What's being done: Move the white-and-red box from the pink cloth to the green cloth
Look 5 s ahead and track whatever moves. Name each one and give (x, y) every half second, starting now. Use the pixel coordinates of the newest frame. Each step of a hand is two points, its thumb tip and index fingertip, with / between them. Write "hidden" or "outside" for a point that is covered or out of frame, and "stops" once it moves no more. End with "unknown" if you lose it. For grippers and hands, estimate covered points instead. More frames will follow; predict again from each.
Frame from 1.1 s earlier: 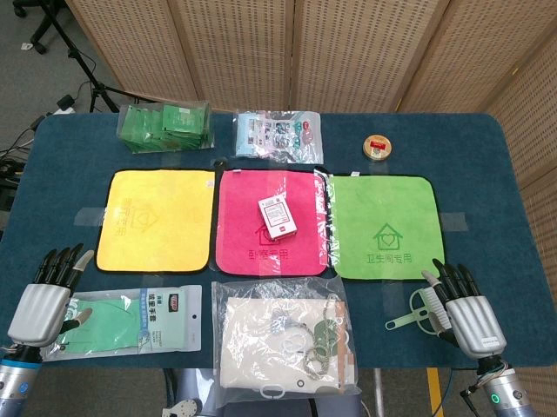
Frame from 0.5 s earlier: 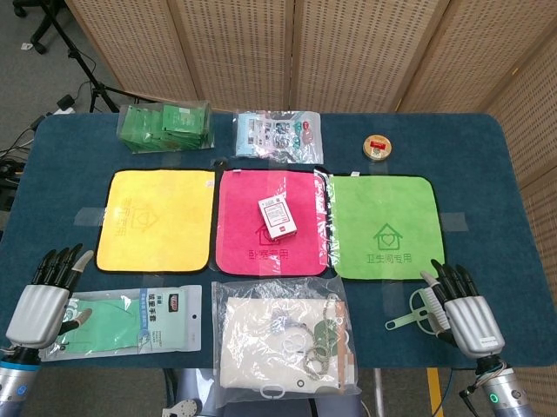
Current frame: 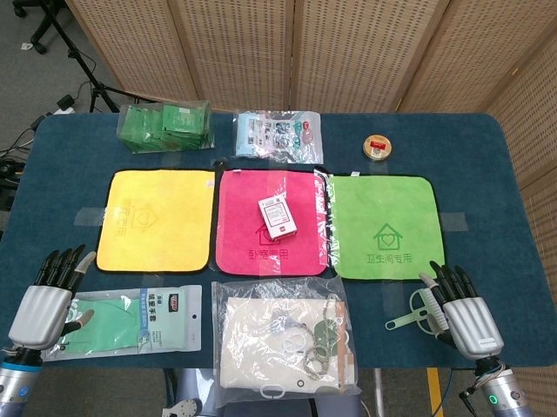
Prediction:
white-and-red box: (278, 217) (278, 217) (278, 217) (278, 217) (278, 217) (278, 217) (278, 216) (285, 207) (303, 202) (334, 195) (355, 194)
left robot hand: (93, 311)/(95, 253) (93, 311)/(95, 253) (87, 305)/(86, 246) (87, 303)/(86, 244) (90, 303)/(89, 243) (90, 302)/(88, 243) (91, 302)/(91, 244) (94, 304)/(94, 245) (96, 305)/(97, 246) stops
right robot hand: (428, 315)/(420, 275) (425, 312)/(417, 271) (395, 280)/(383, 241) (343, 247)/(325, 215) (284, 239)/(263, 215) (268, 236)/(246, 219) (268, 235)/(248, 222) (280, 229)/(262, 215) (297, 224)/(282, 208) (323, 218)/(312, 202) (341, 215)/(332, 197)

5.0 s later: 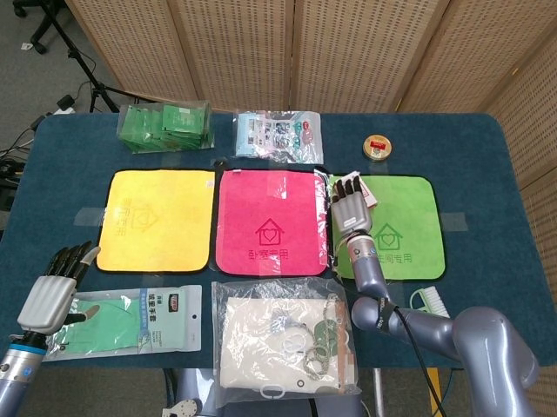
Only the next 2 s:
right robot hand: (341, 215)/(332, 197) (335, 213)/(326, 193) (327, 227)/(312, 199) (363, 263)/(348, 228) (413, 293)/(401, 256)

